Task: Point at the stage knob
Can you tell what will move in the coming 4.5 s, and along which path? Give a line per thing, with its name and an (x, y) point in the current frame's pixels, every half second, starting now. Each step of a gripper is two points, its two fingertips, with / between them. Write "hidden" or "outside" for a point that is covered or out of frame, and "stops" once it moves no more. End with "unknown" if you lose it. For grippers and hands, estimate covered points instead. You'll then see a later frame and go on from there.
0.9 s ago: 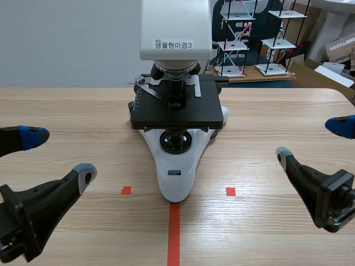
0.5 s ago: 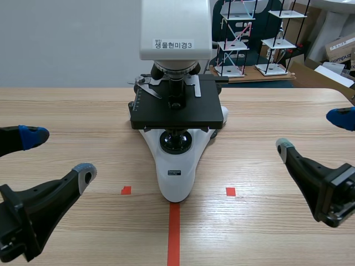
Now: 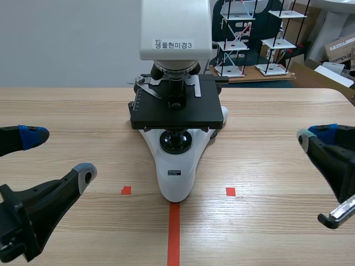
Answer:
robot's right gripper: (312, 132)/(319, 129) (317, 136)/(317, 136) (283, 124)/(283, 124) (249, 113)/(249, 113) (238, 113)/(238, 113) stops

